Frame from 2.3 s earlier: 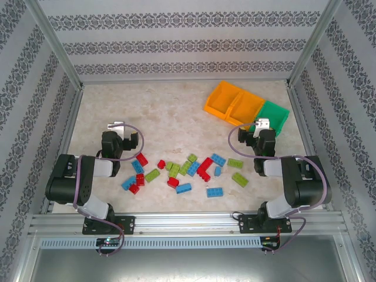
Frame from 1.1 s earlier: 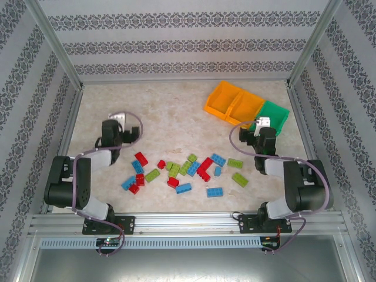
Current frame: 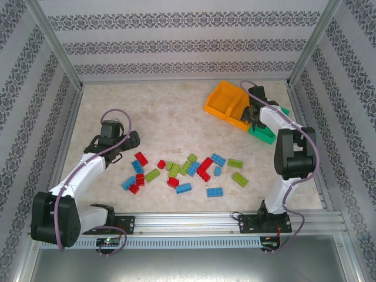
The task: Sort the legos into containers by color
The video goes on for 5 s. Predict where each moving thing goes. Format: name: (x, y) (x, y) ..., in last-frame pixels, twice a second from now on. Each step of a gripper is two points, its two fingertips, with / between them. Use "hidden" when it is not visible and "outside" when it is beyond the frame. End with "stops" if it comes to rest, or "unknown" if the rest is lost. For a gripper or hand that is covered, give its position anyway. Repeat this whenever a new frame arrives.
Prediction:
joined orange and green bins: (246, 112) (221, 116) (201, 119) stops
long red brick: (141, 159) (141, 159) (141, 159) (141, 159) (141, 159) (142, 159) (144, 159) (146, 153) (152, 131) (167, 114) (169, 118)
robot's left gripper: (114, 143)/(134, 138) (115, 145)/(135, 139) (121, 155)/(139, 148) (131, 156)/(147, 150) (134, 159)/(149, 154) (138, 159)/(150, 155) (140, 157)/(149, 154) (141, 156)/(147, 154) (151, 120)/(156, 119) (166, 110)/(171, 110) (169, 112)/(179, 112)
robot's right gripper: (248, 118)/(260, 123) (238, 119)/(242, 120) (211, 125)/(217, 125) (213, 123)/(229, 125) (235, 128)/(251, 133) (241, 132)/(258, 138) (242, 135)/(259, 141) (243, 138)/(259, 144) (238, 145)/(255, 150) (231, 153)/(247, 158) (223, 158)/(239, 160)

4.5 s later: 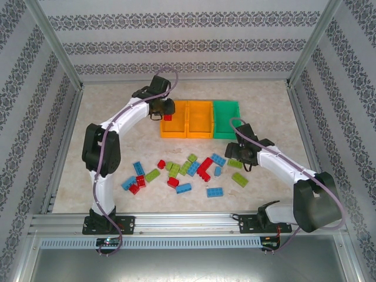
long red brick: (167, 114) (169, 118) (170, 123) (172, 127) stops
long blue brick: (218, 159) (218, 160) (218, 160) (218, 160) hidden hidden hidden (227, 125) stops
robot's left gripper: (166, 110)/(171, 110) (169, 112)/(179, 112) (164, 115)/(181, 115) (158, 118)/(177, 118) (152, 123)/(172, 122) (144, 127)/(164, 126) (130, 132)/(152, 130) (125, 146)/(146, 143) (127, 165)/(147, 160) (132, 170)/(148, 165) (135, 172)/(145, 169)
robot's right gripper: (231, 153)/(247, 158) (223, 158)/(239, 160) (216, 158)/(231, 155) (214, 164)/(226, 157) (215, 167)/(224, 160) (218, 160)/(222, 157) (225, 139)/(229, 138) (223, 128)/(228, 127) (223, 128)/(230, 128) (220, 127)/(232, 128) (222, 121)/(237, 122)

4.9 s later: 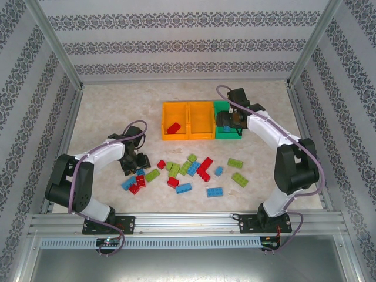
long blue brick: (139, 169) hidden hidden (216, 110) (222, 113) (226, 118) (227, 123) stops
robot's left gripper: (134, 173)/(146, 169) (138, 170)/(144, 168) (148, 142)/(153, 141) (204, 111)/(209, 111) (224, 114)/(228, 114) (218, 112)/(234, 112) (208, 110)/(226, 110) (187, 115)/(205, 114) (168, 114)/(187, 114) (143, 125)/(163, 124) (130, 154)/(151, 152)
robot's right gripper: (221, 122)/(236, 123) (228, 126)/(244, 128) (244, 134)/(262, 139) (245, 143)/(263, 150) (239, 151)/(256, 157) (223, 165)/(238, 169) (215, 170)/(230, 175) (215, 169)/(226, 173) (217, 170)/(221, 171) (227, 139)/(231, 141) (229, 117)/(234, 118)

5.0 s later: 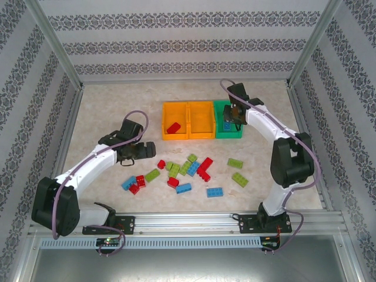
robot's left gripper: (130, 154)/(151, 151) (122, 166)/(143, 161) (117, 182)/(137, 173) (117, 193)/(136, 181) (120, 190)/(138, 177) (119, 191)/(135, 178) (120, 189)/(134, 176) (122, 189)/(135, 177) (123, 190)/(136, 179) (124, 188)/(134, 180) (129, 155)/(140, 147)
robot's right gripper: (229, 117)/(234, 118) (224, 106)/(232, 108) (220, 107)/(231, 110) (219, 108)/(231, 111) (219, 111)/(231, 114) (219, 111)/(231, 114) (219, 112)/(232, 116) (219, 113)/(232, 116) (219, 113)/(232, 116) (219, 113)/(232, 116) (227, 106)/(240, 110)

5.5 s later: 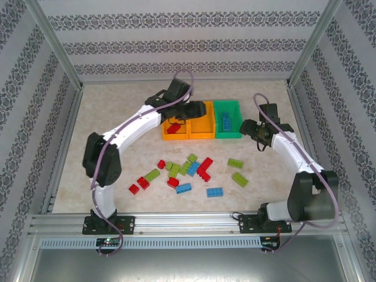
long blue brick: (214, 192) (214, 192) (214, 192) (214, 192) (214, 192) (216, 187) (222, 161) (229, 135) (229, 116) (228, 108) (229, 111)
robot's left gripper: (191, 114)/(203, 112) (223, 108)/(233, 107) (221, 114)/(237, 111) (220, 108)/(236, 104) (205, 102)/(224, 99) (184, 112)/(203, 107) (174, 114)/(192, 109) (168, 123)/(187, 120) (163, 132)/(182, 129) (158, 138)/(177, 136) (157, 138)/(177, 136)
robot's right gripper: (245, 129)/(258, 136) (246, 139)/(259, 147) (242, 142)/(256, 149) (228, 158)/(244, 163) (209, 185)/(228, 186) (206, 191)/(226, 191) (209, 190)/(223, 189) (226, 139)/(239, 143) (223, 109)/(235, 113) (222, 108)/(236, 111) (224, 117)/(243, 121)

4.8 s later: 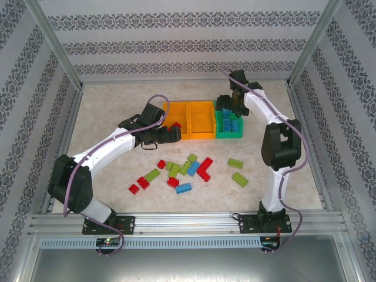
long green brick: (235, 163) (235, 163) (235, 163) (234, 163) (229, 155) (214, 130) (204, 121) stops
robot's left gripper: (158, 138)/(177, 136) (155, 140)/(174, 139) (150, 141)/(170, 141) (148, 142)/(169, 142) (148, 142)/(168, 141) (146, 142)/(167, 142) (144, 146)/(164, 146) (143, 157)/(163, 159) (145, 161)/(164, 165) (147, 164)/(164, 169) (151, 163)/(164, 166)
robot's right gripper: (221, 109)/(238, 112) (227, 139)/(246, 143) (225, 158)/(244, 162) (226, 162)/(243, 166) (226, 161)/(238, 164) (208, 123)/(220, 126) (198, 115)/(212, 118) (197, 115)/(212, 118) (197, 115)/(213, 118) (198, 116)/(214, 119) (199, 117)/(216, 120)

